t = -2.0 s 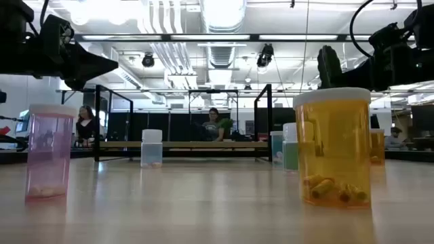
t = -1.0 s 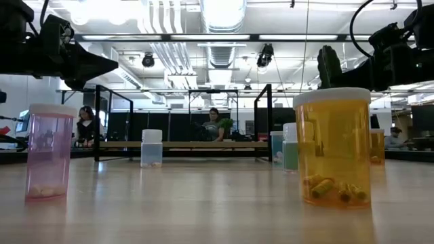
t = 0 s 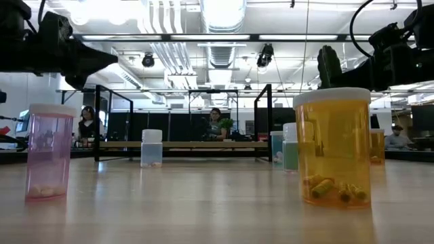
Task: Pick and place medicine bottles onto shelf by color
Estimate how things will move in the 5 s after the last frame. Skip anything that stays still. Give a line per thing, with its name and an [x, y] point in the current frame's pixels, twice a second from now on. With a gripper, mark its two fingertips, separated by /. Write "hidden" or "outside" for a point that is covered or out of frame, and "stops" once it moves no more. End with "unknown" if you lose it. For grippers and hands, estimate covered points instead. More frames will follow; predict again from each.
clear bottle with white cap: [152, 148] [152, 148] [152, 148] [152, 148] [152, 148] [152, 148] [152, 148] [154, 147] [166, 132] [176, 96] [162, 120]
robot's left gripper: [119, 65]/[119, 65] [113, 16]/[113, 15] [155, 28]/[155, 28] [172, 55]/[171, 54] [164, 80]/[156, 77] [162, 114]/[153, 114] [158, 126]/[149, 129] [154, 140]/[146, 142] [172, 120]/[168, 120] [177, 89]/[179, 88] [160, 114]/[163, 115]
robot's right gripper: [329, 91]/[329, 91] [329, 91]/[329, 91] [329, 92]/[329, 92] [329, 94]/[329, 94] [329, 94]/[329, 94] [329, 94]/[329, 94] [329, 94]/[329, 94] [329, 94]/[329, 94] [329, 94]/[329, 94] [324, 69]/[324, 69] [326, 40]/[326, 40]

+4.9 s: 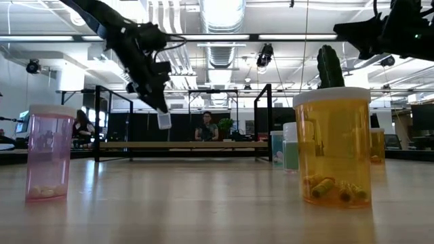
clear bottle with white cap: [163, 118] [159, 129] stops
robot's left gripper: [162, 113]/[165, 113] [158, 123]/[161, 124] [154, 125]/[158, 126] [156, 125]/[159, 126] [157, 125]/[161, 125] [160, 116]/[166, 117] [174, 39]/[170, 34] [142, 2]/[141, 2] stops
robot's right gripper: [326, 40]/[326, 40] [326, 41]/[326, 41] [326, 41]/[326, 41] [326, 41]/[326, 41] [326, 41]/[326, 41] [326, 41]/[326, 41] [328, 37]/[328, 37] [326, 36]/[326, 36] [327, 86]/[329, 90] [342, 115]/[350, 116] [362, 132]/[372, 130]

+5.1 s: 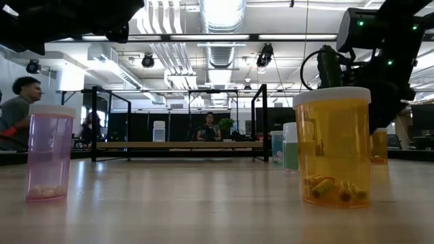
small amber pill bottle: [376, 146] [367, 136] hidden [207, 58] [203, 71] [197, 94] [190, 117] [188, 127] [189, 129] stops
robot's left gripper: [142, 2]/[142, 2] [142, 2]/[142, 2] [144, 4]/[143, 4] [144, 4]/[143, 4] [144, 4]/[143, 4] [144, 5]/[143, 4] [144, 5]/[143, 4] [144, 5]/[143, 4] [144, 5]/[143, 4] [145, 9]/[145, 8] [182, 33]/[182, 33]
robot's right gripper: [364, 134]/[374, 132] [367, 134]/[372, 133] [325, 67]/[326, 76] [224, 35]/[228, 41] [195, 86]/[203, 88] [189, 116]/[197, 116] [186, 117]/[194, 117] [187, 119]/[196, 119] [194, 102]/[203, 102] [218, 56]/[218, 57] [262, 46]/[262, 46]

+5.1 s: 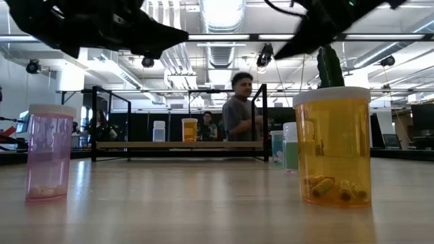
teal pill bottle: [279, 148] [279, 148] [279, 148] [279, 148] [279, 148] [279, 148] [279, 148] [276, 143] [252, 125] [216, 117] [218, 127]
robot's left gripper: [188, 35]/[188, 35] [223, 79]/[223, 78] [262, 113]/[267, 112] [268, 118]/[276, 116] [267, 122]/[275, 120] [273, 124]/[281, 123] [278, 135]/[286, 135] [281, 134]/[284, 134] [249, 100]/[252, 99] [216, 112]/[221, 112] [217, 120]/[221, 120]
robot's right gripper: [276, 57]/[276, 57] [302, 98]/[302, 99] [299, 131]/[299, 131] [298, 134]/[298, 134] [296, 131]/[296, 131] [299, 119]/[299, 119] stops

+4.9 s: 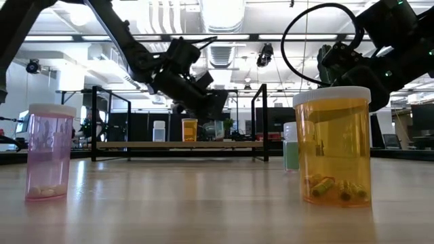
robot's left gripper: [218, 119]/[223, 119] [214, 121]/[219, 122] [215, 124]/[220, 124] [213, 125]/[220, 125] [216, 116]/[223, 116] [218, 88]/[224, 87] [195, 72]/[195, 72] [186, 81]/[186, 81] [168, 76]/[168, 76] [166, 81]/[165, 81] [165, 83]/[165, 83]
robot's right gripper: [301, 121]/[301, 121] [301, 120]/[301, 120] [301, 120]/[301, 120] [301, 121]/[301, 121] [301, 121]/[301, 121] [302, 121]/[302, 121] [304, 80]/[301, 81] [314, 63]/[276, 74] [261, 17]/[226, 41] [382, 44]/[290, 79] [375, 77]/[295, 96]

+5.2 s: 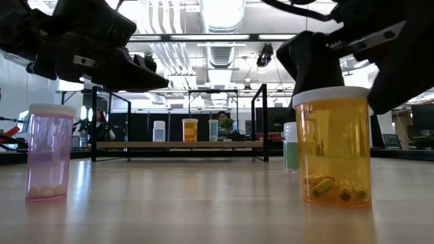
large amber pill bottle: [334, 147] [332, 146] [297, 128] [261, 110] [225, 91] [220, 104] [214, 127] [222, 128] stops
robot's left gripper: [165, 83]/[165, 83] [163, 91]/[163, 91] [151, 82]/[150, 82] stops
robot's right gripper: [374, 101]/[299, 112] [352, 94]/[301, 104] [215, 39]/[215, 48] [211, 66]/[220, 69] [218, 82]/[229, 83] [212, 94]/[222, 95] [206, 118]/[218, 117] [211, 113]/[226, 111] [219, 92]/[229, 90] [218, 128]/[218, 128] [220, 129]/[220, 129]

